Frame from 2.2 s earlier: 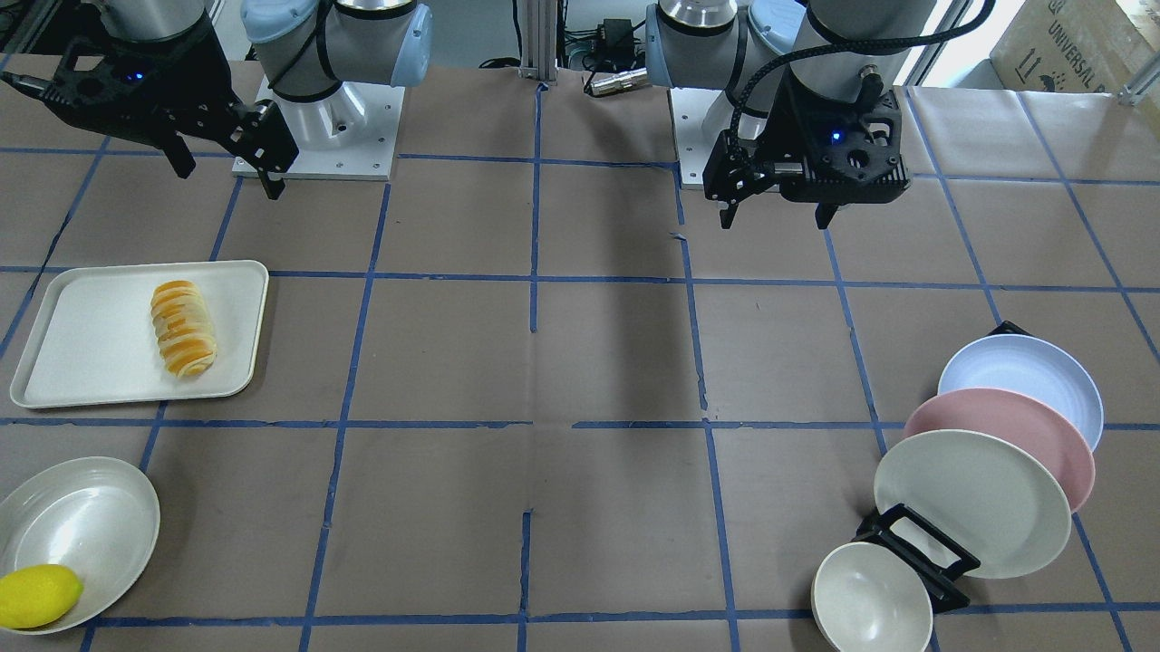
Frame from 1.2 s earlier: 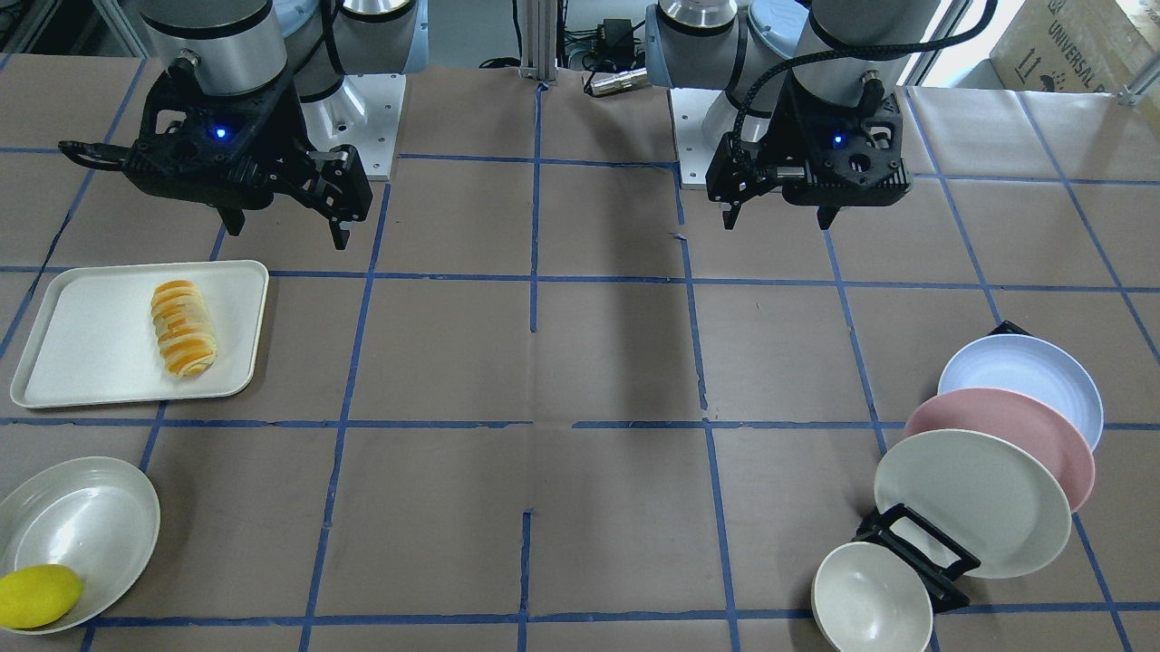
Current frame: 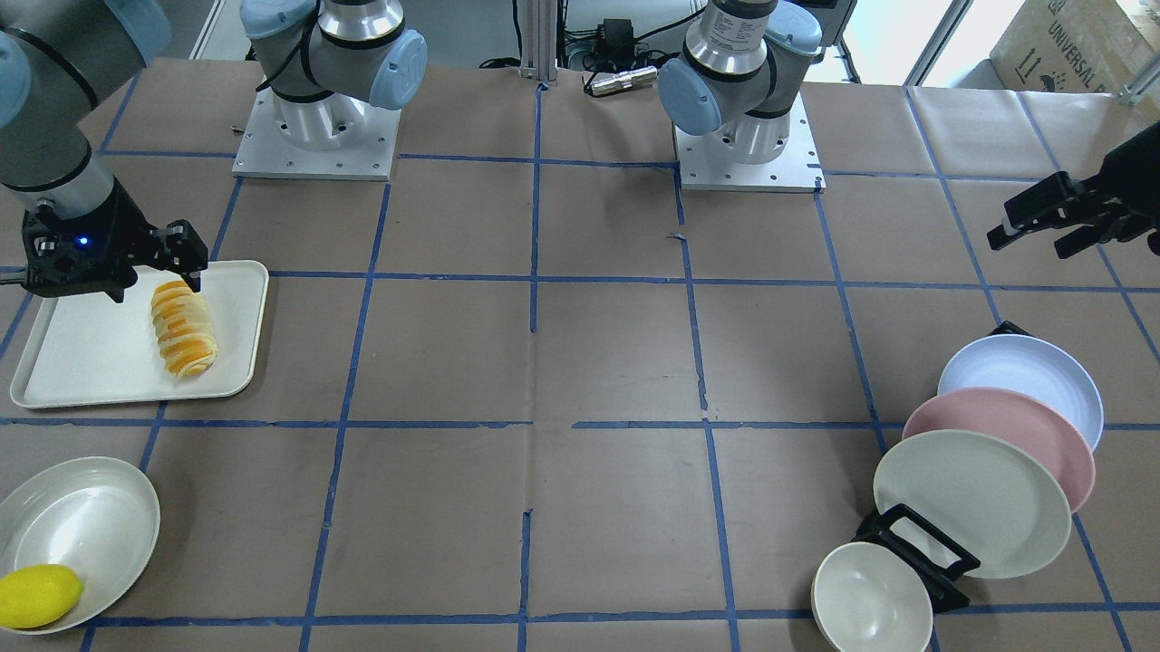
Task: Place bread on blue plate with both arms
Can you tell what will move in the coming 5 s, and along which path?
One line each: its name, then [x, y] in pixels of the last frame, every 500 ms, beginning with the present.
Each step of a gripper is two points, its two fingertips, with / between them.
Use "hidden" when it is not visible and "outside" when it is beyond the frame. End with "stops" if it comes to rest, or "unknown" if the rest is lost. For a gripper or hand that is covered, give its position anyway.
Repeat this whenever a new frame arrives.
striped bread roll: [181, 328] [181, 328] [181, 328] [181, 328] [180, 327] [173, 321] [166, 315] [173, 297] [189, 271] [206, 246] [235, 245]
blue plate: [1020, 397] [1020, 397] [1019, 395] [1014, 392] [1011, 385] [1025, 352] [1039, 318] [949, 312] [799, 322] [649, 331] [559, 363]
robot's left gripper: [1055, 254]/[994, 246] [1117, 317]/[1071, 301] [1136, 402]/[1097, 388] [1102, 427]/[1064, 414] [1074, 426]/[1055, 418] [1068, 417]/[1064, 415] [1094, 374]/[1092, 372] [1100, 290]/[1097, 288] [956, 293]/[952, 291] [717, 361]/[713, 359] [605, 403]/[601, 401]
robot's right gripper: [197, 289]/[130, 298] [219, 291]/[151, 310] [219, 311]/[153, 334] [221, 329]/[156, 353] [220, 333]/[159, 355] [201, 342]/[185, 347] [193, 340]/[183, 343] [130, 304]/[119, 306] [125, 271]/[114, 271] [192, 258]/[181, 257] [252, 271]/[241, 271]

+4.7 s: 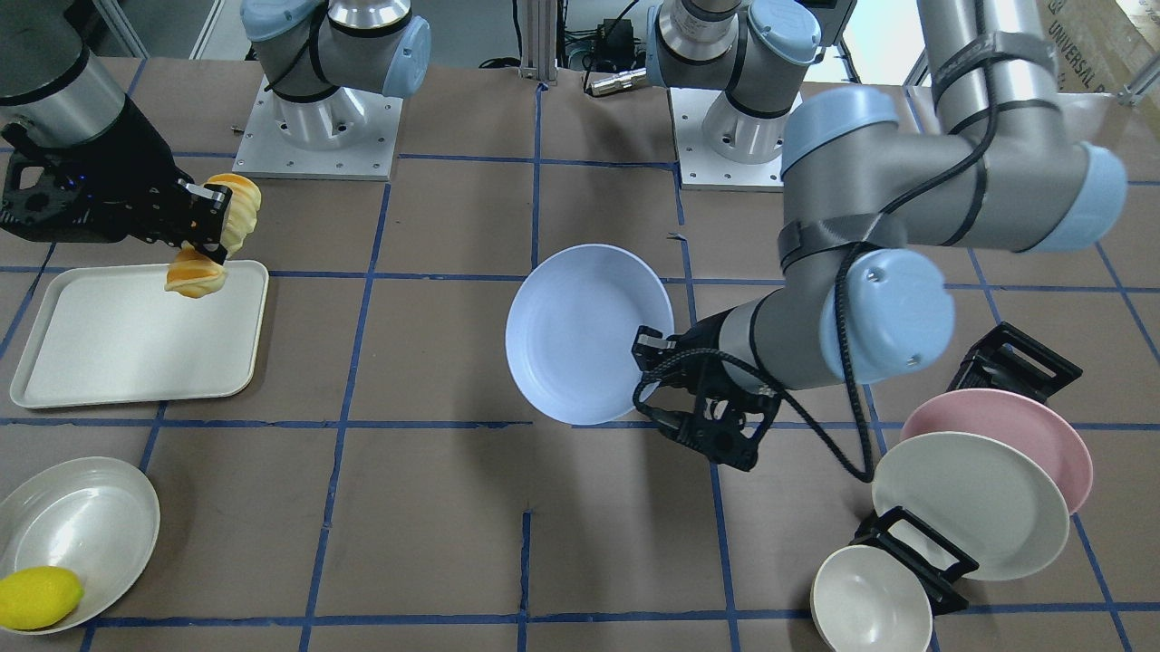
striped bread roll: [212, 235] [250, 252] [330, 294] [415, 339] [463, 369] [493, 393] [507, 407] stops
blue plate: [589, 335] [538, 383] [529, 399] [525, 411] stops
robot's left gripper: [654, 376]/[650, 374] [591, 421]/[587, 419] [585, 456]/[568, 447] [682, 408]/[615, 379] [810, 314]/[727, 295] [835, 292]/[746, 285] [818, 298]/[730, 291] [819, 300]/[732, 291] [819, 300]/[732, 291] stops
robot's right gripper: [221, 261]/[211, 261] [262, 277]/[251, 278] [317, 303]/[307, 303] [402, 349]/[393, 349] [489, 408]/[481, 408] [510, 422]/[501, 421] [533, 420]/[486, 414] [536, 425]/[468, 421] [418, 445]/[331, 454] [284, 400]/[188, 396] [285, 249]/[193, 238]

